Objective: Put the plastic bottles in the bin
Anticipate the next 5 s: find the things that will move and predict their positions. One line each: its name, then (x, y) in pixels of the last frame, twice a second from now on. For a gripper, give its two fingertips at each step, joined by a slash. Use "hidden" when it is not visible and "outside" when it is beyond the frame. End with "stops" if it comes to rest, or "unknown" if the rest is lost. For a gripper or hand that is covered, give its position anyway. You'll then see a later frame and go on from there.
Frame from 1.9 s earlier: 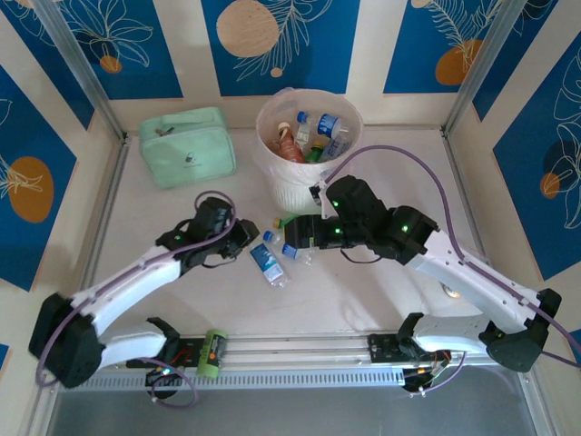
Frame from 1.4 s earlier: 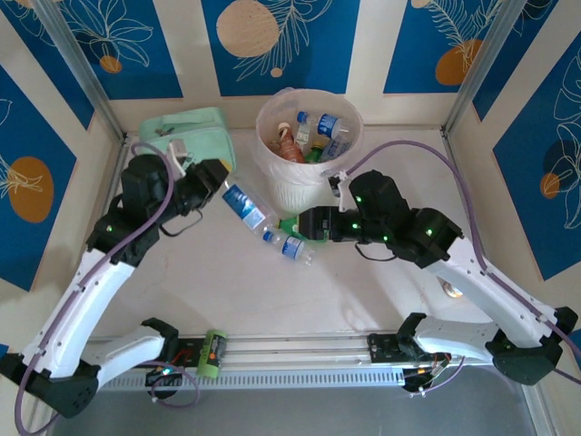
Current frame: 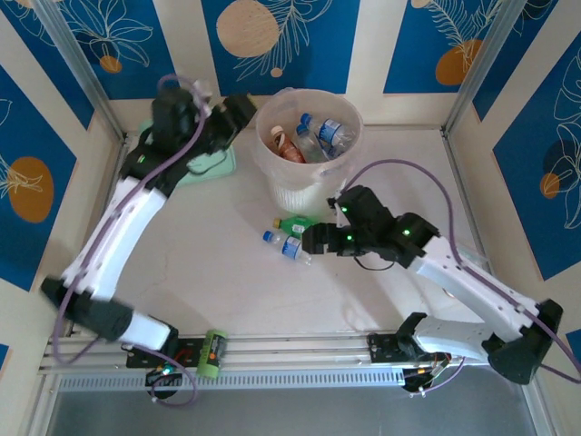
clear bottle with dark blue label: (290, 247) (290, 247) (288, 248) (286, 251) (282, 254) (265, 256) (251, 257) (254, 248) (257, 232) (260, 218) (267, 196)
robot's left gripper: (241, 123)/(255, 105) (217, 229)/(231, 217) (219, 240)/(231, 227) (221, 239)/(233, 226) (221, 241)/(234, 227) (227, 238)/(238, 222) (235, 227)/(240, 221) (238, 221)/(240, 215) (239, 202)/(238, 196) (239, 194)/(237, 188) (239, 199)/(235, 177)
robot's right gripper: (307, 242)/(332, 242) (291, 250)/(317, 244) (286, 251)/(312, 241) (281, 260)/(304, 247) (284, 266)/(301, 255) (264, 268)/(282, 255) (251, 270)/(269, 257) (252, 252)/(282, 238) (267, 231)/(291, 235) (261, 233)/(277, 237) (267, 218)/(282, 221)

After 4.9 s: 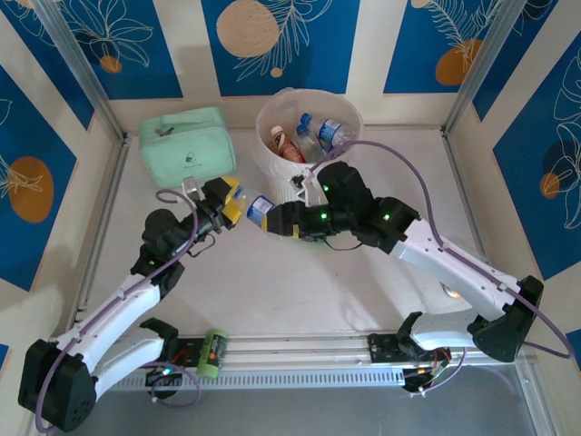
clear bottle with light blue label: (310, 146) hidden (310, 146) (311, 146) (312, 146) (313, 146) (313, 146) (313, 146) (311, 142) (307, 137) (303, 133)
clear bottle with dark blue label: (262, 213) (285, 131) (286, 130) (285, 129) (282, 129) (280, 128) (280, 128) (280, 128) (278, 124) (276, 119) (275, 114)
green bottle with yellow cap: (302, 229) (302, 229) (302, 229) (302, 229) (302, 229) (302, 229) (301, 229) (292, 230) (290, 231) stops
white bin with plastic liner: (308, 150) (308, 150) (308, 150) (308, 150) (308, 150) (308, 150) (308, 150) (308, 150) (305, 147) (302, 144) (298, 140)
robot's left gripper: (241, 198)/(236, 181) (211, 200)/(224, 181) (205, 217)/(224, 199) (204, 219)/(223, 202) (220, 227)/(232, 211) (221, 234)/(231, 219) (222, 238)/(232, 223) (222, 238)/(232, 223) (218, 237)/(227, 221) stops
robot's right gripper: (265, 225)/(280, 228) (286, 152)/(304, 157) (291, 128)/(313, 138) (282, 133)/(311, 142) (327, 205)/(349, 210) (322, 225)/(341, 233) (316, 221)/(335, 232) (295, 233)/(314, 241) (291, 233)/(318, 237) (286, 241)/(312, 238) (283, 244)/(303, 240)

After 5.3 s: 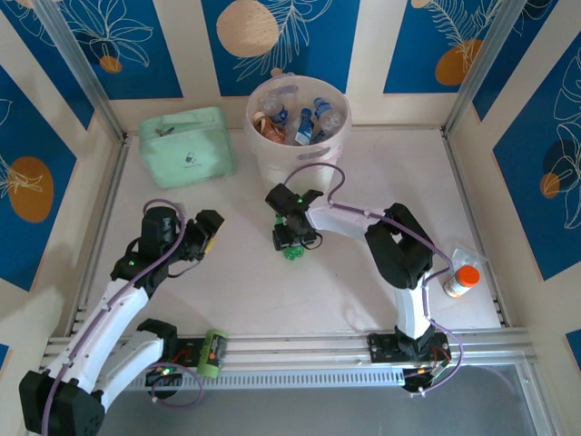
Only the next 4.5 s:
green bottle with yellow cap: (289, 236) (274, 231) (266, 213) (286, 144) (291, 108) (281, 116) stops
robot's left gripper: (213, 237)/(222, 220) (218, 228)/(227, 209) (221, 224)/(231, 203) (207, 227)/(224, 209) (205, 232)/(225, 214) (190, 226)/(214, 209) (146, 237)/(180, 229) (144, 223)/(176, 214) (163, 211)/(195, 209) (169, 207)/(200, 207)
robot's right gripper: (284, 245)/(300, 241) (265, 255)/(281, 249) (263, 206)/(281, 203) (286, 103)/(301, 111) (284, 103)/(303, 119) (300, 115)/(325, 128) (366, 217)/(401, 221) (391, 216)/(423, 223) (374, 205)/(404, 208) (372, 204)/(401, 206)

